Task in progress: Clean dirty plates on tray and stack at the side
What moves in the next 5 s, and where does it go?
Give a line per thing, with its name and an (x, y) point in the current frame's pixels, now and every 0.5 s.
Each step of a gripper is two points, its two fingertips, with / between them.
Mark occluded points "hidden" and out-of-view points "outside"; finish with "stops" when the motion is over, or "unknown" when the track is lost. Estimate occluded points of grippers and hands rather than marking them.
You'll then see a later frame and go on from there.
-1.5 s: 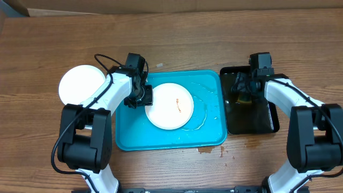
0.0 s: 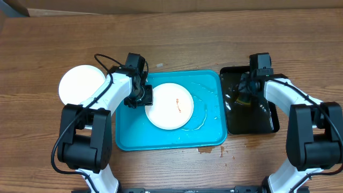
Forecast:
green and yellow sponge: (244, 98) (246, 100) (248, 102) (249, 104) (249, 105) (249, 106) (249, 107) (249, 107) (249, 109) (254, 107) (244, 102)
robot's right gripper: (244, 85)/(251, 87) (245, 102)/(252, 103) (244, 102)/(252, 103) (249, 100)/(249, 100) (249, 101)/(249, 101) (249, 102)/(250, 102) (247, 101)/(254, 102) (245, 101)/(256, 103) (250, 105)/(250, 105) (256, 102)/(256, 102) (255, 101)/(255, 101)

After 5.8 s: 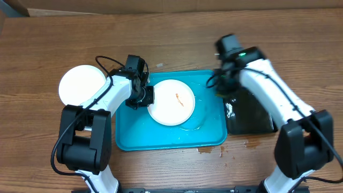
white plate with sauce smear: (171, 102) (171, 102) (171, 102) (171, 103) (171, 103) (171, 103) (171, 103) (171, 103) (171, 103) (181, 97) (193, 88)
green and yellow sponge: (222, 91) (186, 96) (185, 102) (186, 104) (180, 106) (191, 103) (241, 90) (243, 91) (246, 93) stops
robot's left gripper: (149, 103)/(149, 103) (149, 103)/(149, 103) (149, 103)/(149, 103) (149, 103)/(149, 103) (149, 104)/(149, 104) (149, 104)/(149, 104) (147, 103)/(150, 103) (146, 104)/(151, 103) (149, 104)/(149, 104) (146, 92)/(146, 92) (162, 80)/(162, 80)
robot's right gripper: (221, 86)/(221, 86) (188, 90)/(188, 90) (188, 97)/(188, 97) (185, 100)/(185, 100) (176, 103)/(176, 103) (177, 91)/(177, 91) (241, 86)/(241, 86) (241, 94)/(254, 96) (278, 65)/(303, 79) (308, 62)/(330, 80) (309, 63)/(331, 81)

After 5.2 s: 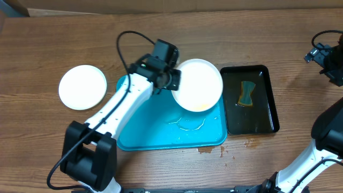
white plate with sauce smear: (197, 85) (221, 92) (249, 98) (259, 92) (250, 86) (220, 78) (125, 58) (88, 77) (79, 84) (82, 86) (83, 86)
robot's left gripper: (173, 79)/(173, 80) (192, 81)/(192, 81) (220, 81)/(220, 81) (248, 82)/(248, 82) (238, 75)/(239, 75) (202, 59)/(202, 59) (89, 68)/(89, 68) (58, 98)/(58, 98) (59, 105)/(71, 87) (104, 88)/(120, 74) (138, 89)/(158, 82)

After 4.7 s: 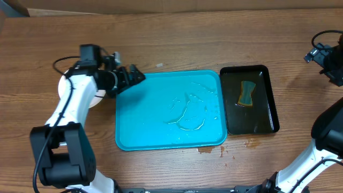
robot's left gripper: (126, 87)/(143, 77) (139, 89)/(159, 83) stops
robot's right gripper: (309, 63)/(331, 81) (309, 63)/(331, 81) (309, 63)/(331, 81) (309, 63)/(331, 81) (293, 77)/(295, 79) (274, 83)/(274, 83) (250, 109)/(250, 109) (248, 123)/(248, 123) (246, 132)/(246, 132) (247, 136)/(247, 136) (246, 132)/(246, 132)

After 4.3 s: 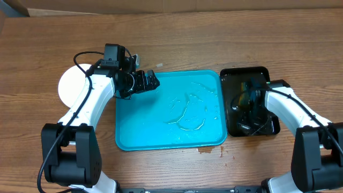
robot's right gripper: (246, 135)/(246, 135) (246, 137)/(246, 137) (247, 99)/(250, 100) (243, 74)/(270, 85) (243, 74)/(270, 85) (275, 43)/(310, 49) (274, 100)/(311, 96) (257, 104)/(288, 101) (250, 109)/(278, 107) stops

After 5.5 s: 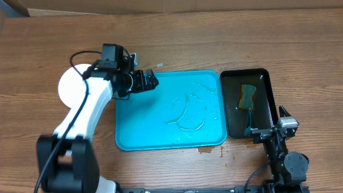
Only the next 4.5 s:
robot's left gripper: (135, 86)/(157, 81) (86, 81)/(119, 77) (74, 108)/(106, 102) (84, 107)/(114, 106) (94, 115)/(121, 112) stops

